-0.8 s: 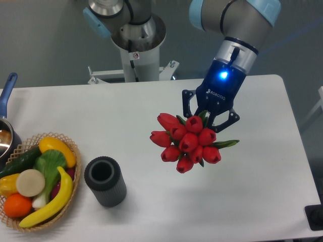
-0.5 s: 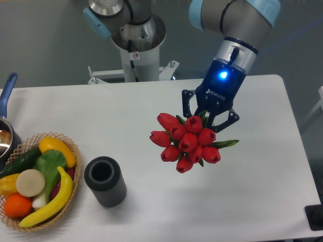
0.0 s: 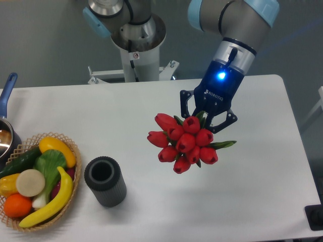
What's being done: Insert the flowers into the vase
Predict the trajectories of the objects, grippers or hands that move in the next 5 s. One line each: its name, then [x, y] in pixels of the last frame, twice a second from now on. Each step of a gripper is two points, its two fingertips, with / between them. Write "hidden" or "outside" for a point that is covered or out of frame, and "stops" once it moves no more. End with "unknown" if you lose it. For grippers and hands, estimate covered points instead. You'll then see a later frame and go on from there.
red tulip bouquet: [186, 143] [171, 141] [135, 131] [98, 121] [70, 120] [58, 128] [59, 135] [68, 145] [79, 155] [87, 163] [89, 164]
gripper: [195, 146]/[184, 140] [181, 148]/[170, 141] [141, 148]/[131, 139] [98, 141]/[91, 131] [75, 143]/[70, 131] [68, 148]/[63, 136] [67, 154]/[62, 142] [73, 161]/[68, 149] [83, 171]/[78, 160] [90, 175]/[85, 163] [90, 173]/[85, 162]

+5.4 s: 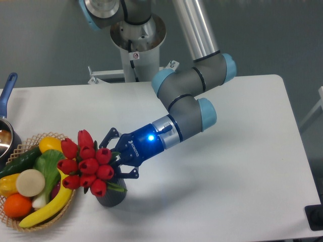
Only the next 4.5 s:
red tulip bouquet: [91, 166] [93, 168] [96, 170] [98, 169] [101, 168] stops
gripper: [92, 176]/[87, 166] [96, 179]/[91, 169] [98, 180]/[92, 168] [99, 180]/[92, 167] [105, 184]/[93, 161] [113, 185]/[97, 155] [127, 171]/[108, 143] [155, 144]/[131, 123] [202, 117]/[175, 106] [221, 94]/[196, 82]

